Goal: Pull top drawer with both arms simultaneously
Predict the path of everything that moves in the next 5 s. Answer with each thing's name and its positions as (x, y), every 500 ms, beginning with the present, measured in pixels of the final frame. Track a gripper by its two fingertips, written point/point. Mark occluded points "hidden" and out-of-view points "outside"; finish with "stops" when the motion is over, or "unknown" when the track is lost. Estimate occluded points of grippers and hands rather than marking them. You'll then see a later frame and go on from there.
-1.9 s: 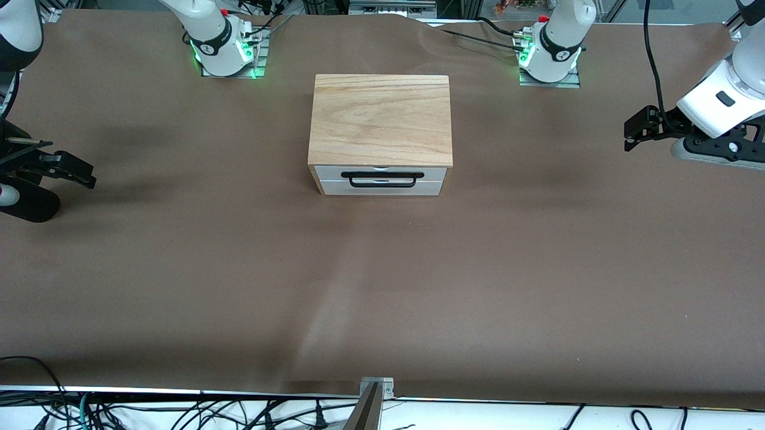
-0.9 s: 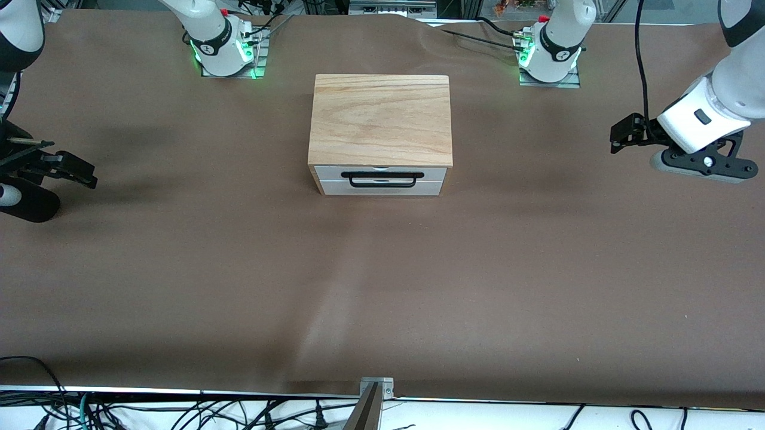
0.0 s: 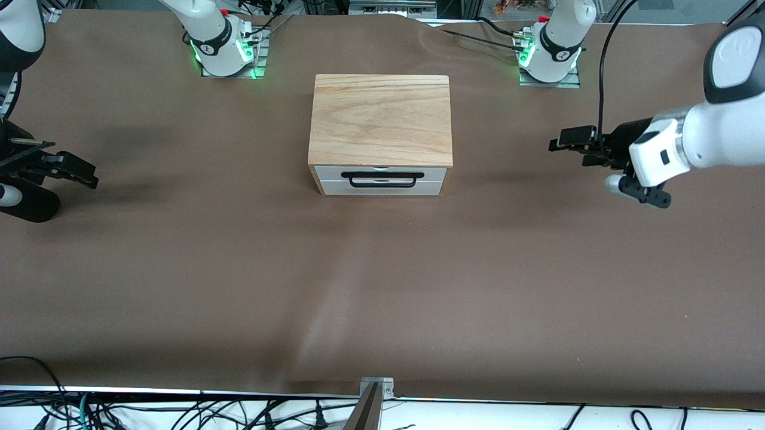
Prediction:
robot's left gripper: (551, 146)/(581, 160) (523, 162)/(539, 177) (481, 171)/(489, 184) (452, 177)/(452, 191) (429, 176)/(428, 187) (411, 180)/(413, 187) (410, 181)/(411, 189) stops
robot's right gripper: (45, 181)/(93, 184) (123, 200)/(165, 198) (210, 211)/(237, 210) (262, 223)/(276, 220) (292, 224)/(295, 218) (329, 213)/(329, 203) (348, 200)/(348, 187) (354, 191)/(353, 178) (360, 187)/(359, 177) stops

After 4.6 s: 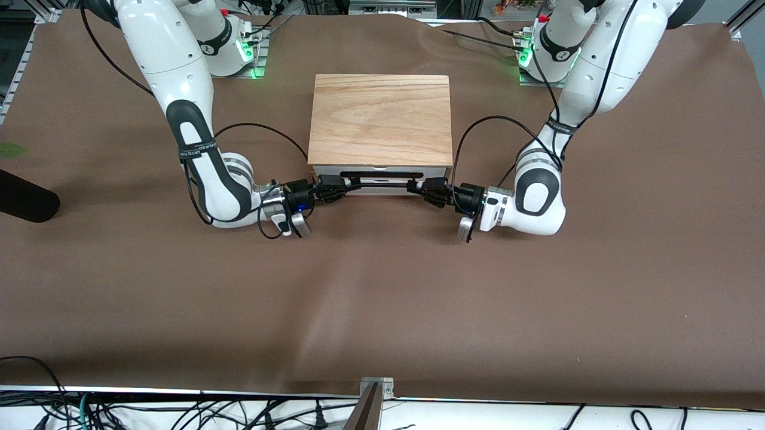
wooden drawer with white front and black handle: (380, 134) (380, 134) (378, 144) (378, 160) (378, 172) (377, 179) (376, 184) (376, 190) stops
robot's left gripper: (407, 184)/(408, 187) (407, 186)/(407, 188) (405, 197)/(405, 199) (405, 214)/(406, 216) (407, 227)/(407, 229) (407, 235)/(408, 237) (414, 235)/(415, 243) (432, 236)/(435, 249) (456, 232)/(467, 249) (518, 233)/(539, 257) (566, 204)/(600, 225)
robot's right gripper: (361, 183)/(361, 180) (361, 184)/(360, 181) (358, 195)/(358, 192) (358, 213)/(357, 210) (359, 227)/(358, 224) (359, 236)/(358, 233) (353, 246)/(352, 244) (331, 267)/(329, 259) (305, 277)/(311, 266) (255, 286)/(274, 276) (232, 284)/(262, 280)

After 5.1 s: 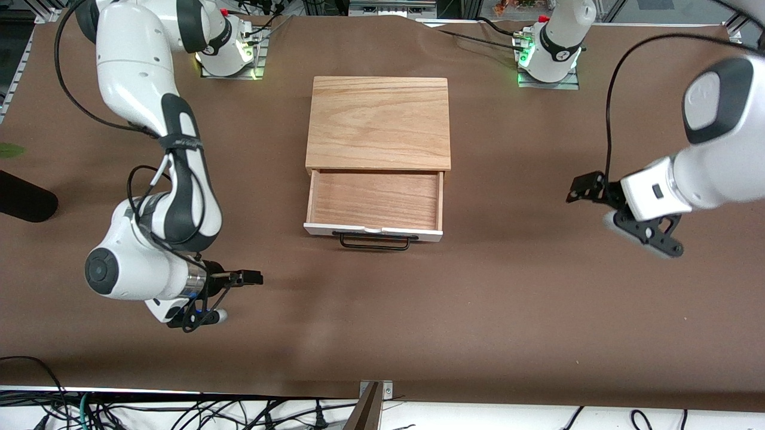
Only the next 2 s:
robot's left gripper: (570, 199)/(606, 219) (603, 180)/(650, 189) (618, 172)/(665, 179) (617, 164)/(664, 170) (615, 164)/(662, 169)
robot's right gripper: (228, 284)/(259, 280) (150, 274)/(191, 272) (78, 229)/(122, 229) (38, 182)/(86, 183) (52, 161)/(98, 161)

